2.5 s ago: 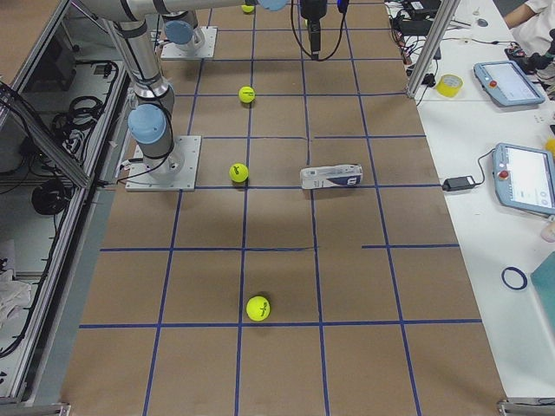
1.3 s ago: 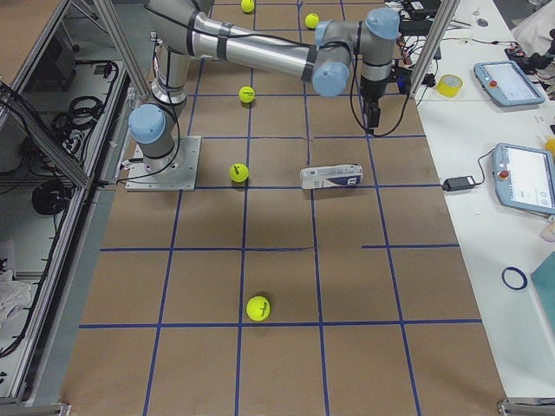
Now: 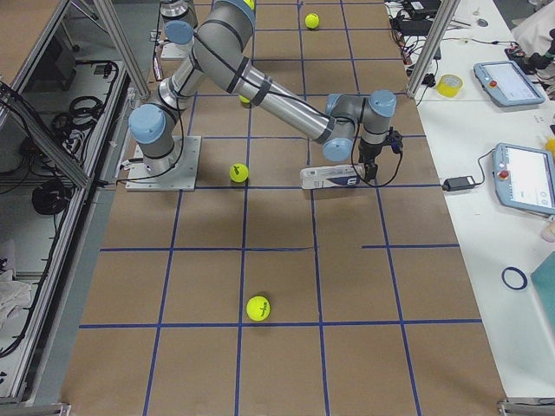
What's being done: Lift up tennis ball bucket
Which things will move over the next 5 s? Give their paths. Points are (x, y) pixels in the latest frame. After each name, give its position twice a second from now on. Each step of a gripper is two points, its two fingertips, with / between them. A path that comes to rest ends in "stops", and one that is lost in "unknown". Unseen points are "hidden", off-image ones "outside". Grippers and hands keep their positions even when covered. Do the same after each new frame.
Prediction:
clear tennis ball can with white label: (331, 177) (331, 177) (332, 169) (334, 144) (335, 118) (325, 91) (318, 75) (316, 75) (319, 76) stops
left gripper: (370, 183)/(368, 171) (366, 182)/(364, 171) (363, 172)/(361, 162) (365, 141)/(360, 131) (364, 109)/(358, 101) (341, 74)/(334, 69) (325, 55)/(316, 51) (321, 56)/(310, 53) (328, 54)/(314, 49) (335, 52)/(317, 46) (339, 60)/(320, 49)

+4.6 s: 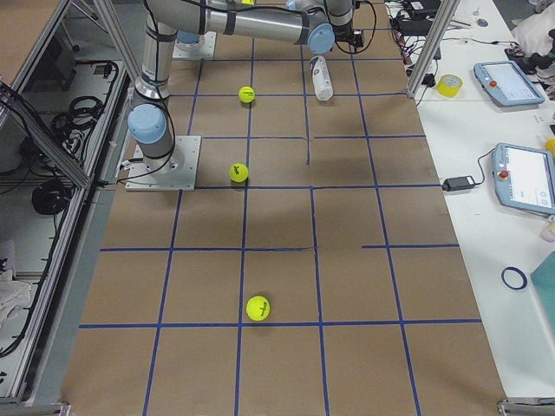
clear tennis ball can with white label: (322, 78) (322, 78) (322, 78) (322, 78) (322, 78) (322, 78) (323, 77) (327, 73) (330, 65) (333, 55) (334, 48)
left gripper: (336, 52)/(317, 45) (340, 62)/(321, 51) (334, 67)/(319, 53) (310, 58)/(307, 50) (307, 58)/(305, 50) (306, 60)/(305, 51) (305, 60)/(304, 51) (305, 59)/(304, 50) (305, 59)/(304, 51) stops
right gripper: outside outside outside outside outside outside (316, 57)/(324, 58) (320, 54)/(328, 55) (324, 48)/(332, 50) (328, 42)/(334, 44) (329, 38)/(335, 40)

